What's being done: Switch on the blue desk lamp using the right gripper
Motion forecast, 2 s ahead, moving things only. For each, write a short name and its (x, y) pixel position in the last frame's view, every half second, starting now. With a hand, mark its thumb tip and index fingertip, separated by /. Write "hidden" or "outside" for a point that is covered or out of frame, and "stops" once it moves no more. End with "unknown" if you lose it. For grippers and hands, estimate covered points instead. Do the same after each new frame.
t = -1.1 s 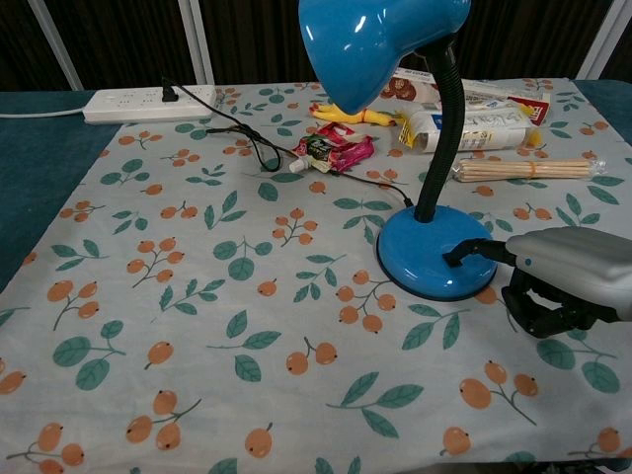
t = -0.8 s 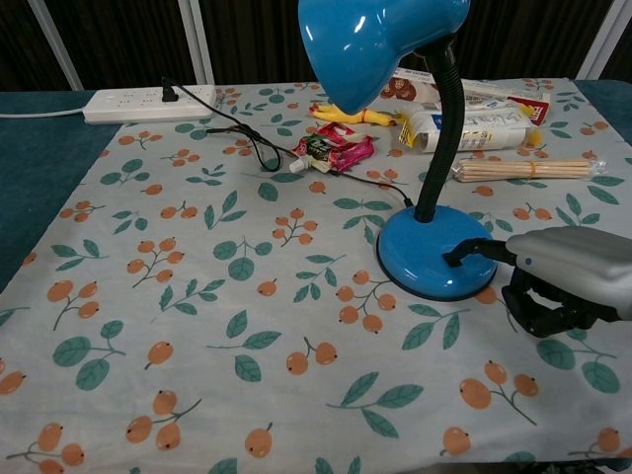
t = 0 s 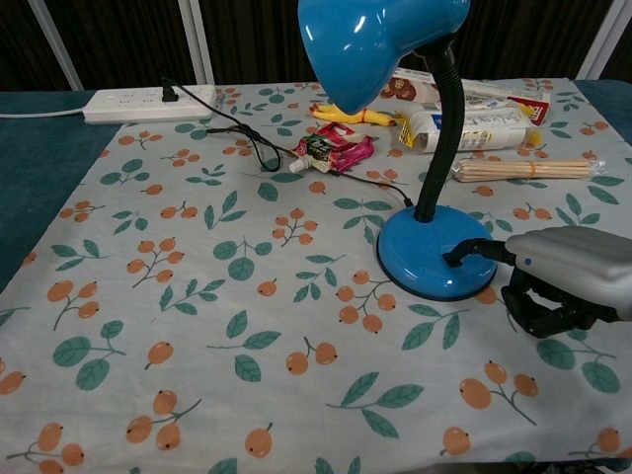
right robot hand: (511, 293)/(447, 259) (514, 298)/(449, 261) (519, 304)/(451, 264) (542, 256)/(482, 208) outside

